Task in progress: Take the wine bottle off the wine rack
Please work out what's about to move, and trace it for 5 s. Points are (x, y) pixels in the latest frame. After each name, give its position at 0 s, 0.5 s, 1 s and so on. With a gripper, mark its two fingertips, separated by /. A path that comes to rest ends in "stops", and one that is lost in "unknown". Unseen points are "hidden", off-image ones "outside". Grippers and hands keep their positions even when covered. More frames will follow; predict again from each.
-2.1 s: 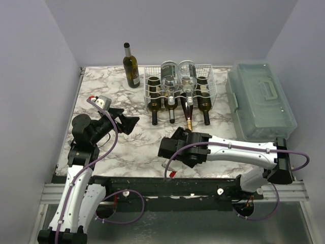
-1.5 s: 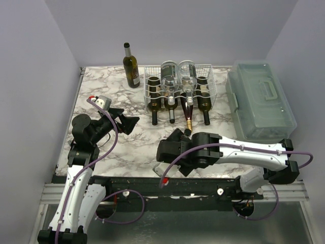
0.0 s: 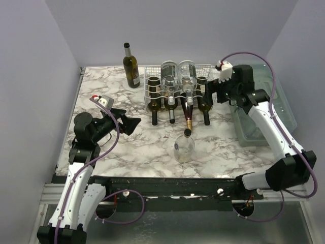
clear bottle with black cap: (184, 147) (184, 147) (184, 147) (184, 147) (184, 147) (183, 148) (182, 148) (181, 149) (163, 146) (148, 140) (137, 129)
robot's left gripper: (127, 110)/(141, 118) (142, 117)/(153, 128) (158, 131)/(166, 151) (172, 130)/(181, 150) (180, 129)/(189, 147) (185, 128)/(194, 145) (190, 131)/(195, 140) (188, 134)/(191, 139) (169, 130)/(172, 134) (148, 121)/(153, 124) (135, 109)/(141, 112)
robot's right gripper: (202, 99)/(218, 93) (200, 108)/(214, 105) (203, 111)/(215, 106) (202, 115)/(213, 106) stops

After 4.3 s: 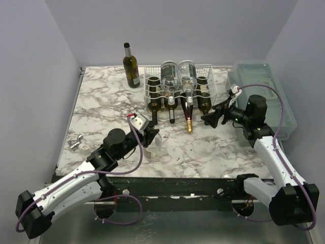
clear bottle with black cap: (152, 144) (142, 134) (130, 122) (124, 105) (118, 89) (112, 77) (112, 71) stops
robot's left gripper: (154, 125)/(158, 128) (141, 114)/(146, 116) (129, 102)/(134, 104) (120, 86)/(125, 87) (112, 69)/(118, 70) (104, 57)/(109, 57) (102, 52)/(107, 52) (103, 51)/(108, 51) (104, 54)/(111, 53) (94, 40)/(112, 39) (83, 26)/(103, 24)

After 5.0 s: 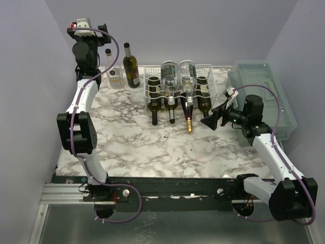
robot's left gripper: (83, 26)/(103, 24) (85, 47)/(104, 43) (94, 83)/(112, 80) (104, 105)/(122, 105) (111, 108)/(128, 110) (111, 108)/(129, 110) (112, 108)/(130, 111) stops
robot's right gripper: (201, 120)/(211, 110) (202, 120)/(212, 110) (203, 120)/(213, 109) (204, 124)/(213, 111) (203, 111)/(212, 98) (189, 108)/(201, 96) (184, 95)/(200, 87) (183, 95)/(199, 93) (184, 94)/(195, 93) stops

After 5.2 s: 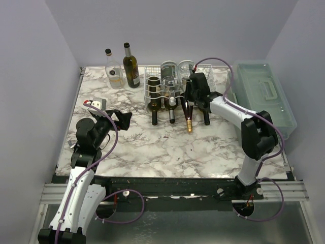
clear bottle with silver cap: (188, 79) (191, 79) (196, 78) (198, 78) (197, 81) (191, 93) (184, 109) (181, 120) (182, 126) (183, 135) (182, 148)
robot's right gripper: (187, 94)/(192, 94) (190, 94)/(196, 94) (194, 93)/(200, 93) (198, 94)/(204, 93) (201, 95)/(207, 94) (200, 111)/(205, 107) (199, 122)/(202, 117) (201, 130)/(202, 123) (203, 131)/(203, 124) (207, 128)/(204, 121) (205, 131)/(200, 125)

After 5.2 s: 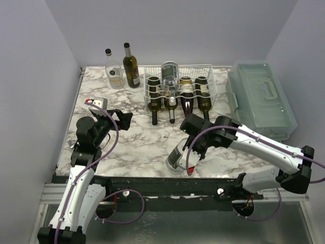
clear bottle with silver cap: (182, 154) (180, 149) (179, 149) (177, 149) stops
robot's left gripper: (115, 110)/(132, 113) (116, 110)/(132, 113) (116, 110)/(133, 113) (117, 110)/(133, 113) (116, 110)/(133, 113) (117, 110)/(133, 113) (123, 110)/(138, 116) (131, 110)/(143, 119) (140, 120)/(150, 134) (147, 130)/(156, 148) (157, 139)/(166, 157)
robot's right gripper: (198, 140)/(192, 136) (190, 135)/(184, 132) (188, 138)/(182, 135) (186, 137)/(174, 134) (184, 137)/(167, 130) (185, 140)/(168, 130) (186, 140)/(171, 125) (202, 131)/(194, 110) (202, 135)/(204, 112) (198, 121)/(210, 106) (196, 125)/(208, 115)

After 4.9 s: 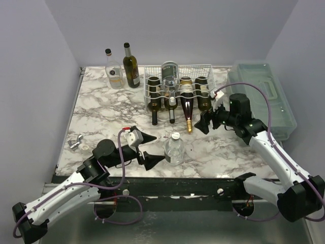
clear bottle with silver cap: (174, 149) (174, 149) (174, 149) (174, 149) (174, 149) (174, 149) (174, 149) (172, 150) (161, 148) (145, 140) (136, 132)
robot's left gripper: (157, 138)/(165, 156) (160, 141)/(168, 160) (160, 140)/(169, 159) (166, 137)/(176, 156) (173, 131)/(183, 147) (176, 131)/(184, 143) (179, 136)/(183, 141) (177, 137)/(181, 142) (165, 133)/(169, 138) (145, 123)/(151, 126) (126, 111)/(133, 112)

